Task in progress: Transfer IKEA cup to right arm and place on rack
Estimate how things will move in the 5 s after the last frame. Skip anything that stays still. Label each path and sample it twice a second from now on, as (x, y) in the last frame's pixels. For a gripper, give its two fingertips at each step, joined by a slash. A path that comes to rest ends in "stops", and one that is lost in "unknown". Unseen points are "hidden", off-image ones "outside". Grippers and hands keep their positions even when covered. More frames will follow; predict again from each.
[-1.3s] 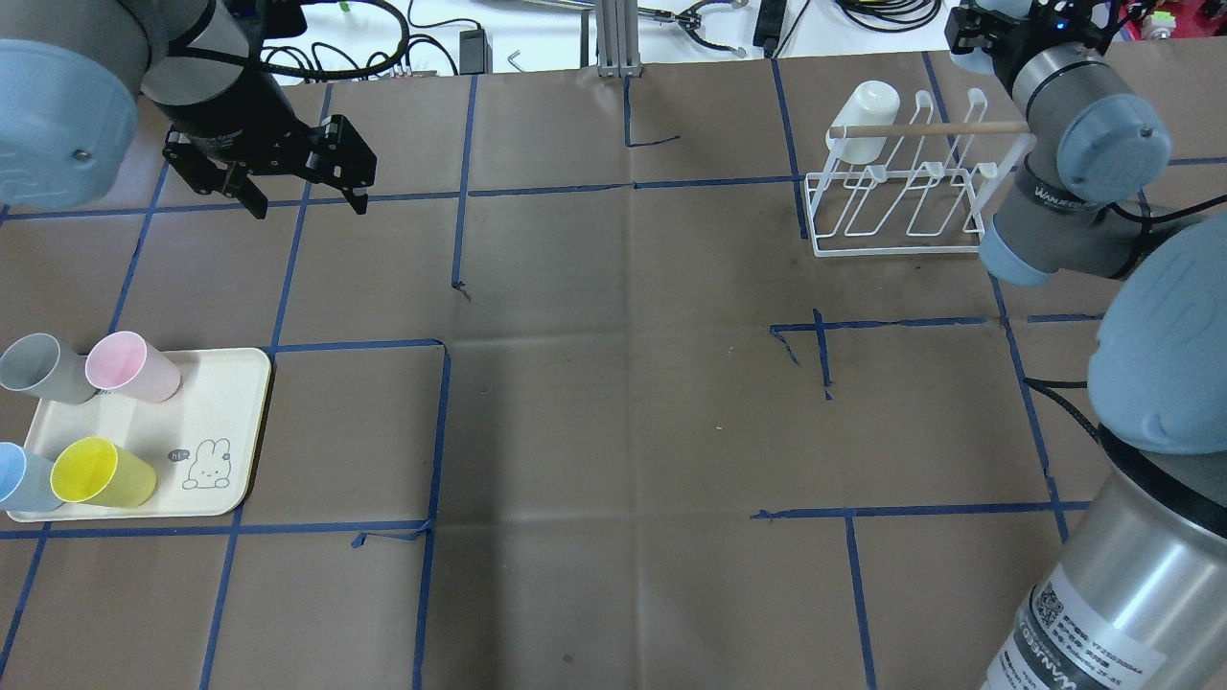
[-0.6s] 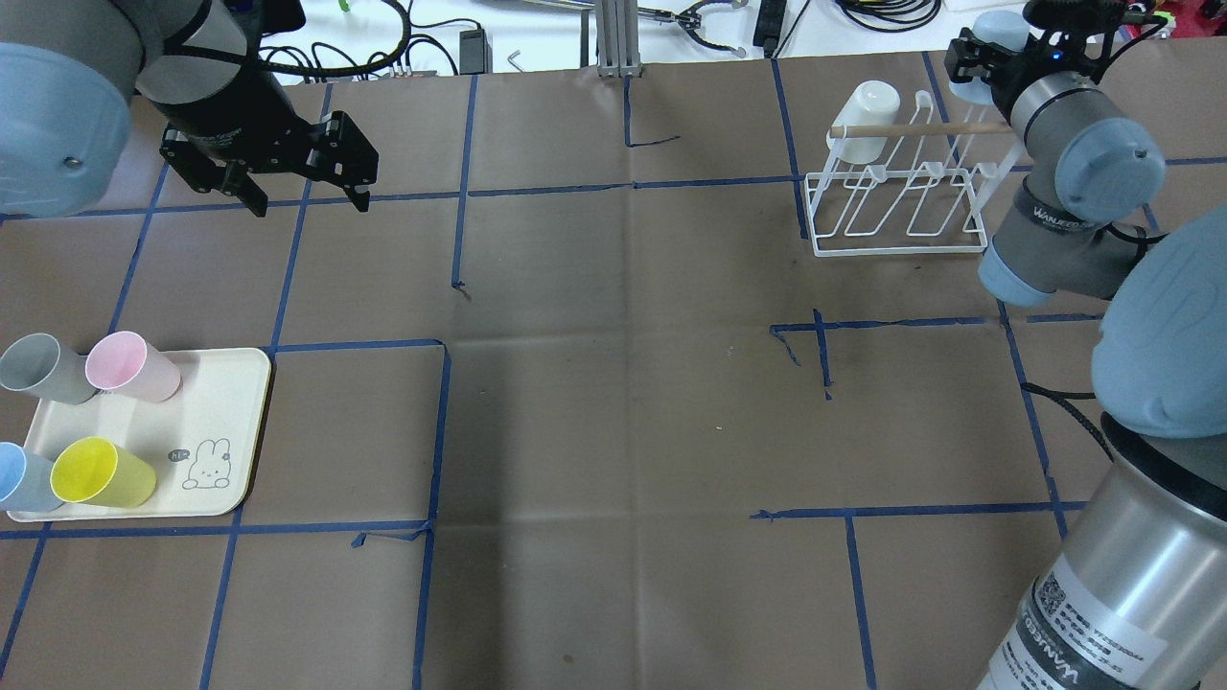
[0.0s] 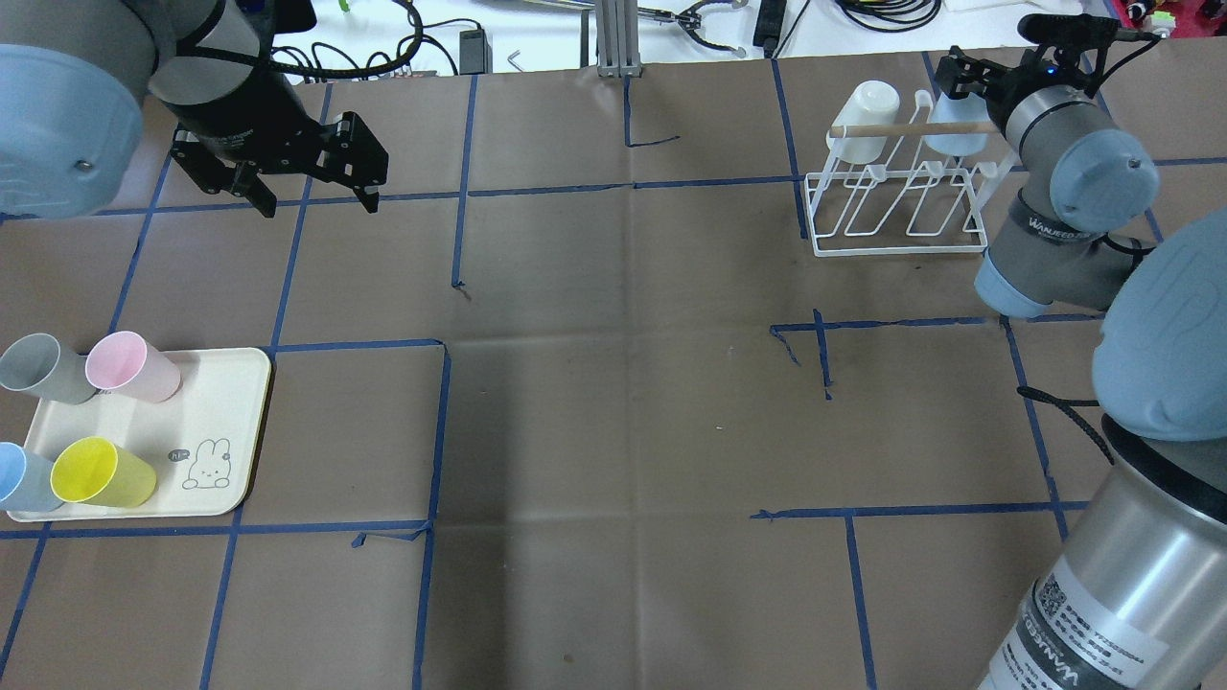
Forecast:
robot's right gripper: (957, 51)/(1022, 54) (954, 42)/(1027, 47) (965, 6)/(1043, 13) (915, 37)/(995, 46) (851, 90)/(936, 96) (853, 148)/(952, 150) (868, 180)/(974, 182) (852, 248)/(958, 254) (854, 248)/(961, 252) (861, 251)/(970, 253) (855, 262)/(963, 264)

